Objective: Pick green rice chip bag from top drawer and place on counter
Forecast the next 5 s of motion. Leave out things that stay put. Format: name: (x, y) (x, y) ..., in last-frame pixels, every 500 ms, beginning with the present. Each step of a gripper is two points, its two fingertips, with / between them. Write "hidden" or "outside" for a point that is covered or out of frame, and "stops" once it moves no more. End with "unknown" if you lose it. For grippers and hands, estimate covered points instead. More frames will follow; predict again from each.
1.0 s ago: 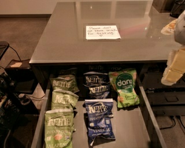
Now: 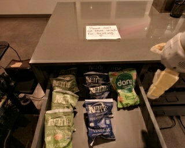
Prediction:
robot gripper with yellow fingers: (149, 97)/(151, 49) (136, 102)/(141, 59) (129, 102)/(134, 64) (126, 101)/(135, 65) (124, 99)/(136, 67) (122, 100)/(135, 70) (119, 101)/(135, 73) (118, 101)/(133, 76) (118, 100)/(132, 79) (119, 96)/(130, 80) (120, 93)/(128, 83)

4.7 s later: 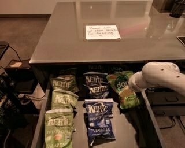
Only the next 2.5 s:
green Dang rice chip bag: (124, 89) (124, 88) (124, 88) (126, 87) (127, 86) (129, 83)
robot gripper with yellow fingers: (119, 95)/(129, 81) (120, 92)/(127, 83) (122, 90)/(127, 84) (124, 90)/(128, 84) (125, 89)/(129, 84) (129, 85)/(132, 79)

